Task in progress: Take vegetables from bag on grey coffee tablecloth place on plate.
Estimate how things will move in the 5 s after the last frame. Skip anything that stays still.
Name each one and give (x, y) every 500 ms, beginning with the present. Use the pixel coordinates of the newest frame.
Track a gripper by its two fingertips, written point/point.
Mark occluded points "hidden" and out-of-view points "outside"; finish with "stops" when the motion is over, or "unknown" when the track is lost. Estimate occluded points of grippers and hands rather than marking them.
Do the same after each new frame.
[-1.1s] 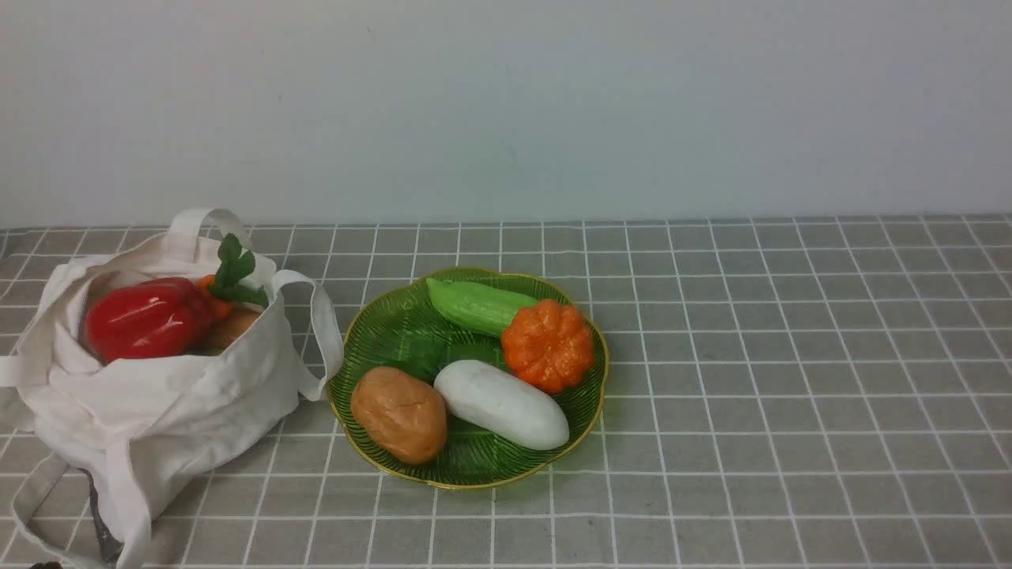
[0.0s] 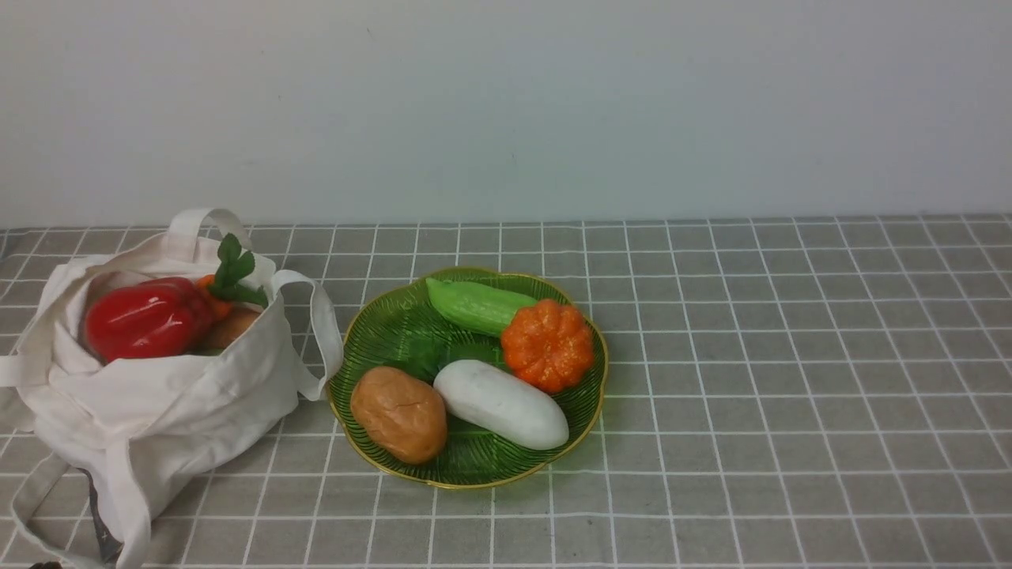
red bell pepper: (150, 321) (150, 321) (150, 321) (150, 321) (150, 321) (150, 321) (146, 324) (134, 329) (183, 317) (336, 325) (409, 323)
robot's left gripper: outside outside outside (4, 428)/(4, 428) (111, 333)/(112, 334) (158, 292)/(162, 295) (146, 273)/(200, 324) (130, 302)/(176, 336) (197, 232)/(252, 263) (428, 279)/(471, 315) (361, 287)/(426, 334)

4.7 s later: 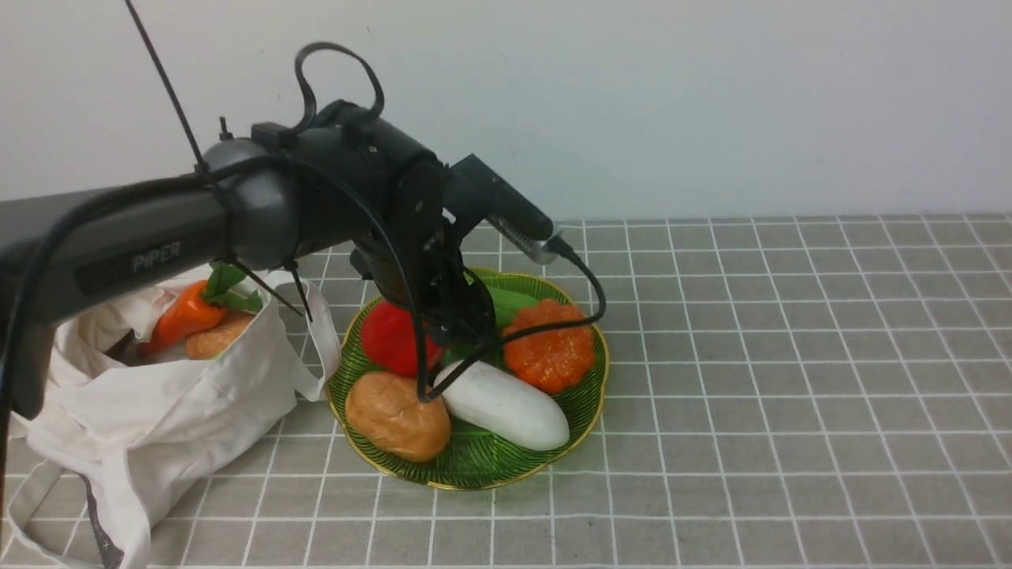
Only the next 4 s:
robot's left gripper: (411, 291)/(457, 333) (330, 251)/(376, 282) (169, 51)/(169, 51) outside outside outside outside stops

